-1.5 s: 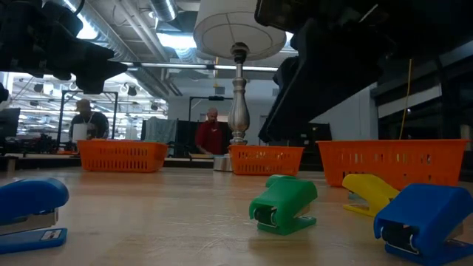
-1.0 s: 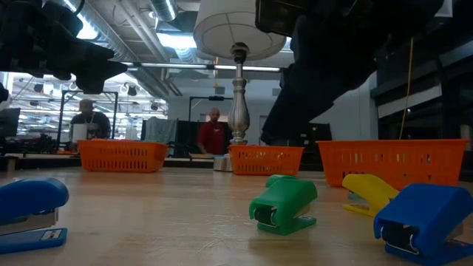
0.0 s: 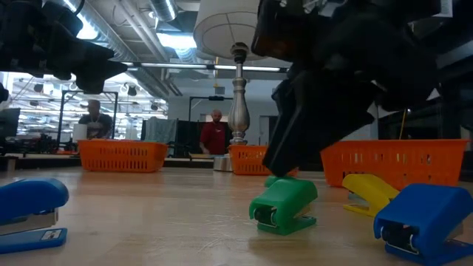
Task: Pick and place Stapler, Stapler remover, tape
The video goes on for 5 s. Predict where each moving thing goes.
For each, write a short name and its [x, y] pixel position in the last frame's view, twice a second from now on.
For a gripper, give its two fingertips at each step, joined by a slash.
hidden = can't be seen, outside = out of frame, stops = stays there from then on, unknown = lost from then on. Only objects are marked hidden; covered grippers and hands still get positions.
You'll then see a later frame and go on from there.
green stapler: [282, 186] [279, 186] [276, 185] [274, 185] [274, 184] [286, 117] [320, 103] [347, 133] hidden hidden hidden
orange plastic basket: [394, 165] [394, 165] [393, 165] [393, 165] [393, 165] [392, 165] [392, 165] [390, 165] [386, 165] stops
robot's right gripper: [276, 162]/[268, 157] [288, 170]/[281, 166] [278, 170]/[274, 168] [271, 171]/[268, 170] [259, 179]/[257, 178] [261, 111]/[261, 115] [310, 70]/[311, 73] [343, 152]/[345, 151] [339, 155]/[345, 154] [291, 92]/[297, 101] outside

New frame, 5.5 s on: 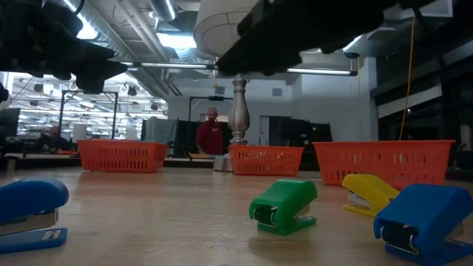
green stapler: [284, 207] [284, 207] [284, 207] [282, 207] [280, 207] [283, 161] [291, 62] [315, 44] [331, 75] [338, 112] [343, 138]
robot's right gripper: [237, 37]/[221, 54] [223, 19]/[208, 47] [280, 74]/[236, 94] [315, 195]/[255, 174] [297, 212]/[267, 199] [284, 151]/[269, 152] [284, 35]/[274, 44] [316, 29]/[309, 35] [337, 86]/[336, 90] [346, 134]/[350, 135] [341, 133]/[345, 135]

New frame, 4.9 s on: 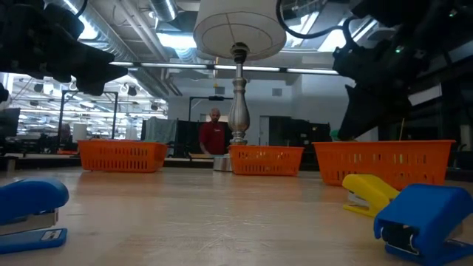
robot's right gripper: [341, 133]/[345, 135] [345, 141]/[349, 142] [346, 153]/[354, 153] [353, 156]/[362, 157] [314, 106]/[322, 113] [265, 33]/[271, 51] outside outside outside/[74, 15] [94, 85]/[91, 89] [181, 55]/[171, 72]

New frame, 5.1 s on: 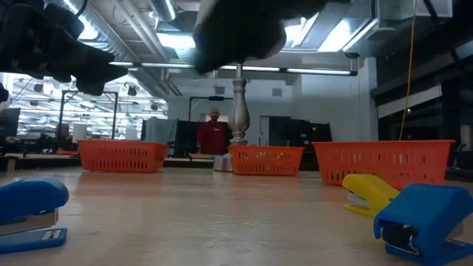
yellow stapler: [372, 196] [372, 196] [372, 196] [372, 196] [372, 196] [375, 196] [375, 196] [376, 195] [377, 195] [373, 177] [361, 108]
robot's right gripper: [197, 40]/[193, 61] [261, 95]/[280, 110] [275, 113]/[299, 127] [348, 122]/[372, 132] [342, 148]/[366, 155] [357, 185]/[380, 186] [355, 195]/[378, 194] [352, 194]/[373, 194] [357, 194]/[368, 194] [359, 187]/[368, 186] [336, 90]/[343, 93]

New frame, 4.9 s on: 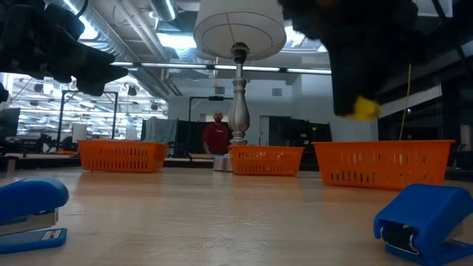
yellow stapler: [359, 106] [369, 116] [380, 127] [386, 134] hidden hidden hidden hidden hidden hidden hidden
blue stapler: [425, 224] [425, 224] [425, 224] [425, 224] [425, 224] [425, 224] [425, 224] [425, 224] [425, 224] [425, 224] [415, 222]
robot's right gripper: [343, 109]/[351, 111] [352, 65]/[358, 67] [362, 84]/[367, 84] [362, 148]/[366, 146] [336, 151]/[343, 149] [336, 142]/[348, 140] [287, 73]/[296, 83] outside [376, 31]/[319, 64] [426, 133]/[358, 139] [464, 254]/[388, 228]

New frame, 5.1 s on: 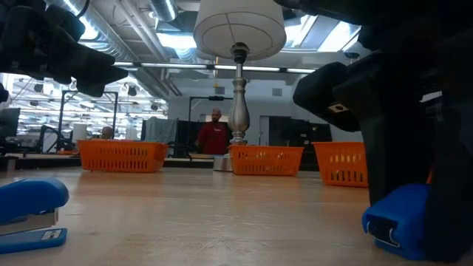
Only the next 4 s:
blue stapler: [413, 222] [392, 99] [387, 61] [386, 45] [382, 95] [367, 144] hidden hidden hidden
robot's right gripper: [447, 243]/[394, 227] [416, 116]/[385, 123] outside/[366, 6] outside/[362, 1] [386, 95]/[389, 97] [355, 141]/[362, 143] [337, 136]/[351, 142] [332, 127]/[352, 140] outside/[348, 17]

